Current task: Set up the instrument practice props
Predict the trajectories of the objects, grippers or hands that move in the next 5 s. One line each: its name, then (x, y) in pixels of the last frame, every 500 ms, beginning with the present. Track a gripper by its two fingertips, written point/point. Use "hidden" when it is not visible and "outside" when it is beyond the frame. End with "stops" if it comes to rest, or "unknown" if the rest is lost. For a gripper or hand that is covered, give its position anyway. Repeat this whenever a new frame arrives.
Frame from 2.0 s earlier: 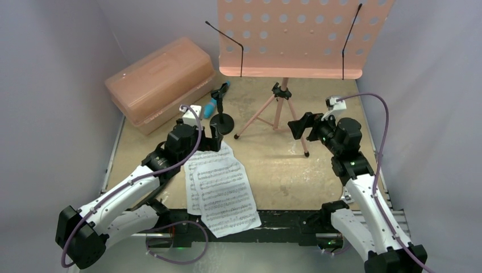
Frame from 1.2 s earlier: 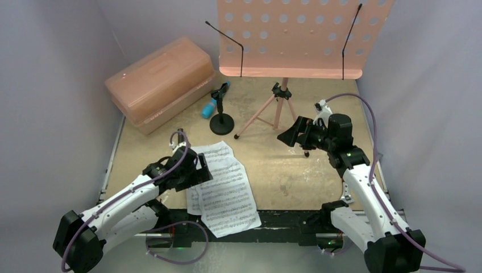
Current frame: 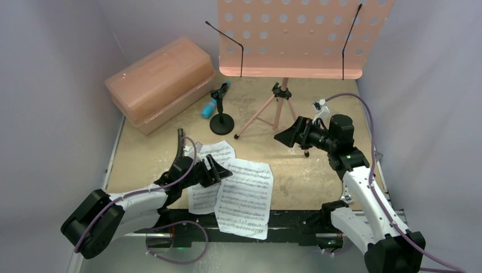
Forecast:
sheet music page: (244, 198) (248, 197) (246, 187) (244, 183) (245, 185) (248, 184) (253, 184) (258, 184) (247, 163) (242, 144) (250, 140)
left gripper: (232, 174)/(209, 155) (232, 174)/(212, 155) (228, 167)/(218, 159) (225, 167)/(211, 156) (228, 169)/(208, 152) (235, 168)/(215, 151) (242, 166)/(226, 153) (245, 165)/(238, 161) (238, 148)/(235, 147) (233, 136)/(230, 136) (235, 136)/(232, 135)
right gripper: (274, 137)/(299, 117) (274, 139)/(298, 118) (272, 141)/(297, 121) (270, 151)/(291, 129) (265, 163)/(282, 138) (262, 167)/(276, 142) (261, 167)/(276, 141) (261, 167)/(276, 140) (264, 155)/(284, 132) (271, 149)/(285, 138) (269, 143)/(281, 133)

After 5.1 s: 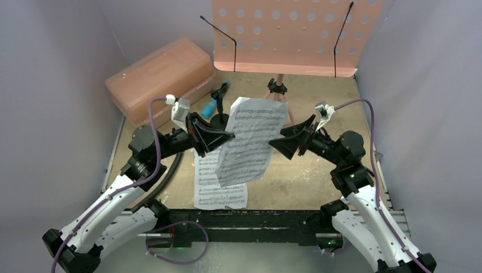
sheet music page: (251, 140) (255, 135) (260, 131) (262, 126) (261, 124) (258, 123) (254, 120) (244, 111) (238, 99) (235, 79) (237, 59)
left gripper: (235, 136)/(233, 135) (236, 132)/(233, 132) (236, 129)/(233, 128) (240, 133)/(229, 120) (246, 133)/(231, 119) (248, 129)/(239, 124) (246, 125)/(242, 124) (237, 118)/(234, 117) (233, 108)/(230, 107) (230, 91)/(227, 90) (232, 72)/(229, 71)
right gripper: (269, 143)/(280, 132) (271, 133)/(279, 127) (273, 123)/(277, 122) (274, 119)/(277, 119) (272, 118)/(275, 118) (271, 115)/(275, 115) (272, 112)/(277, 109) (273, 108)/(285, 96) (273, 100)/(288, 86) (274, 87)/(289, 70) (273, 74)/(290, 59)

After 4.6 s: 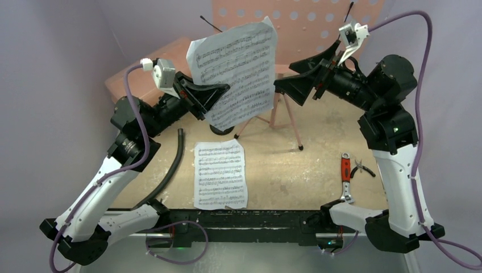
sheet music page: (234, 74) (238, 54) (245, 38) (255, 31) (263, 29) (268, 27) (272, 22) (280, 16) (288, 13) (293, 13) (297, 14)
left gripper: (230, 87)/(227, 86) (233, 67)/(230, 66) (240, 49)/(237, 49) (250, 39)/(247, 38) (257, 34)/(254, 33) (262, 32)/(259, 31) (265, 28)/(262, 27) (272, 20)/(269, 19) (279, 16)/(276, 15) (283, 15)/(280, 14) (285, 12)/(282, 11)
right gripper: (274, 83)/(289, 66) (273, 71)/(290, 57) (283, 59)/(299, 51) (307, 50)/(320, 50) (324, 49)/(334, 51) (327, 50)/(335, 52) (328, 46)/(335, 49) stops

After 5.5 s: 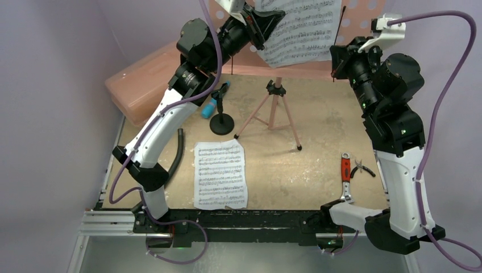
sheet music page: (299, 16) (309, 21) (320, 25) (323, 27) (326, 27) (332, 28) (328, 27) (325, 27) (327, 28) (331, 29) (331, 29)
left gripper: (285, 13)/(282, 12) (295, 19)/(288, 15) (304, 27)/(285, 17) (295, 30)/(281, 22) (289, 28)/(286, 27) (296, 29)/(293, 28) (291, 24)/(288, 22) (290, 19)/(283, 16) (293, 20)/(287, 17) (297, 22)/(292, 19) (295, 30)/(280, 18)
right gripper: (331, 48)/(334, 48) (327, 48)/(331, 48) (324, 48)/(329, 49) (324, 48)/(328, 49) (324, 48)/(328, 49) (324, 48)/(328, 49) (324, 48)/(328, 49) (324, 48)/(328, 49) (324, 48)/(328, 49) (324, 48)/(329, 48) (321, 46)/(333, 44)

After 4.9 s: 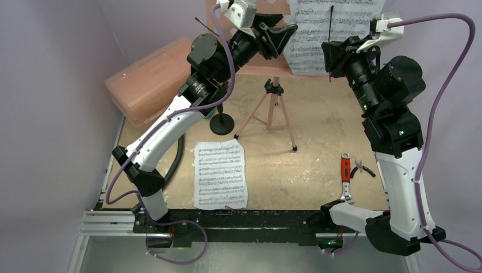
sheet music page: (220, 174) (220, 174) (220, 174) (220, 174) (220, 174) (220, 174) (222, 174) (231, 174) (236, 174) (238, 175) (240, 175)
left gripper: (297, 26)/(283, 16) (278, 55)/(257, 34) (244, 109)/(228, 87) (232, 137)/(216, 123) (229, 159)/(224, 135) (215, 163)/(207, 141) (213, 161)/(196, 141) (221, 159)/(199, 140) (224, 159)/(201, 141) (226, 160)/(201, 141) (231, 161)/(207, 143)
right gripper: (322, 44)/(331, 43) (311, 54)/(340, 47) (295, 88)/(322, 70) (281, 127)/(300, 110) (273, 142)/(290, 132) (266, 150)/(284, 129) (262, 157)/(277, 132) (257, 165)/(270, 137) (254, 168)/(266, 140) (253, 169)/(263, 142) (252, 170)/(261, 143)

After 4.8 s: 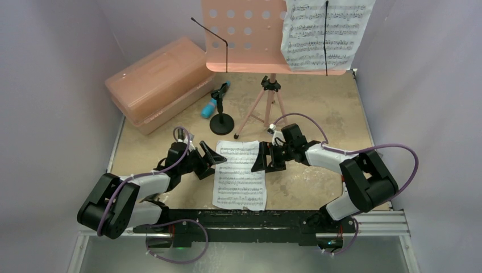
sheet music page: (240, 175) (242, 175) (242, 173) (236, 162) (230, 136) (233, 132) (246, 132) (251, 132) (249, 129) (249, 125) (249, 124)
left gripper: (227, 160)/(202, 142) (236, 164)/(214, 145) (233, 163)/(219, 151) (225, 153)/(221, 152) (218, 133)/(215, 132) (219, 130)/(216, 129) (227, 131)/(224, 130) (230, 131)/(227, 129) (226, 128)/(223, 126) (228, 130)/(217, 122) (232, 130)/(227, 127)
right gripper: (252, 170)/(261, 143) (252, 170)/(261, 142) (252, 170)/(262, 141) (252, 162)/(266, 137) (260, 150)/(273, 139) (263, 148)/(275, 134) (262, 148)/(277, 134) (258, 147)/(276, 137) (258, 141)/(269, 138) (259, 137)/(264, 137) (260, 139)/(264, 139)

